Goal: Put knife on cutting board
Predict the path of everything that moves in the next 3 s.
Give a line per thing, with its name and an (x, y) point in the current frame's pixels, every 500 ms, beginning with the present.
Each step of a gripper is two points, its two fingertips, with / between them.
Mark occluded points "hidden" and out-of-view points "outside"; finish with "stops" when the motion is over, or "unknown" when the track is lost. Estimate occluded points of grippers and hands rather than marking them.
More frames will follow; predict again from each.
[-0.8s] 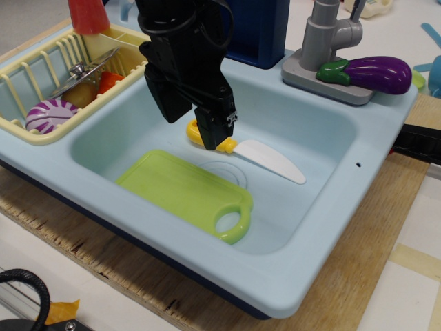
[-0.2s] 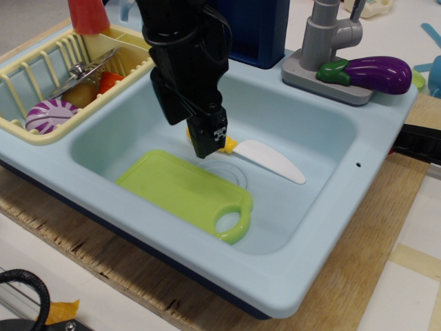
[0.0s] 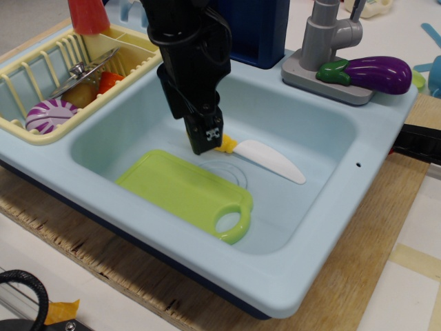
toy knife with yellow handle: (247, 150) (247, 150) (247, 150) (255, 149) (260, 149) (237, 154) (214, 163)
black robot gripper: (203, 152)/(181, 117) (202, 149)/(190, 114) (203, 151)/(199, 118) (206, 157)/(203, 130) (202, 162)/(196, 140) (170, 171)/(165, 147) (146, 177)/(143, 152)

